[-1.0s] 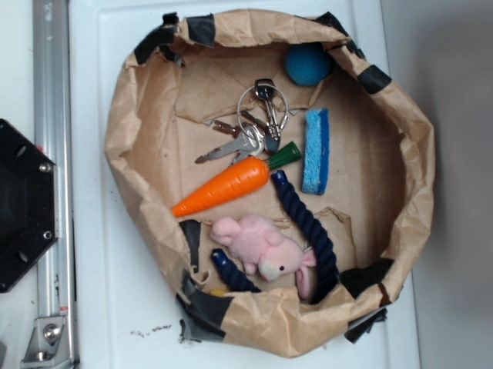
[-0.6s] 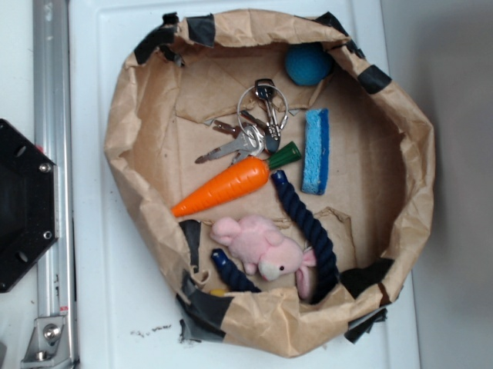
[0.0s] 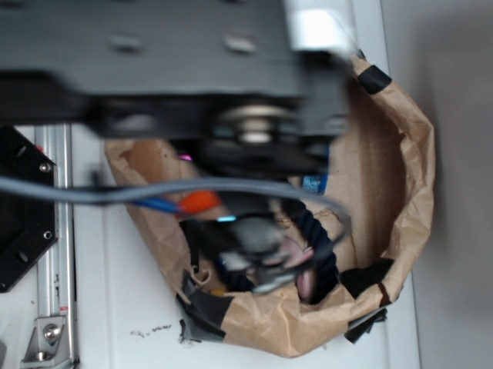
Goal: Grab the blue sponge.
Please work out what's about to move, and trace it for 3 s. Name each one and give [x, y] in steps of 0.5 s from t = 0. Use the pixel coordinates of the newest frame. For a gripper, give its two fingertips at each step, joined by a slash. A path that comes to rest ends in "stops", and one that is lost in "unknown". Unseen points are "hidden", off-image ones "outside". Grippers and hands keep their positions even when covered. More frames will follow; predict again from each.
blue sponge: [315, 151] hidden [315, 151] [315, 151] [311, 148] [308, 151] [300, 155]
orange toy carrot: [235, 181] [235, 181] [235, 181] [235, 181] [232, 183] [229, 185] [222, 185]
bunch of metal keys: hidden [250, 128] [250, 128] [250, 128] [248, 134] [246, 137] [242, 140]
black robot gripper: [196, 173]/[270, 161] [254, 151]/[318, 142] [278, 136]/[339, 140] [281, 140]/[339, 143] [286, 142]/[338, 146] [291, 145]/[331, 150] [287, 148]/[319, 153]

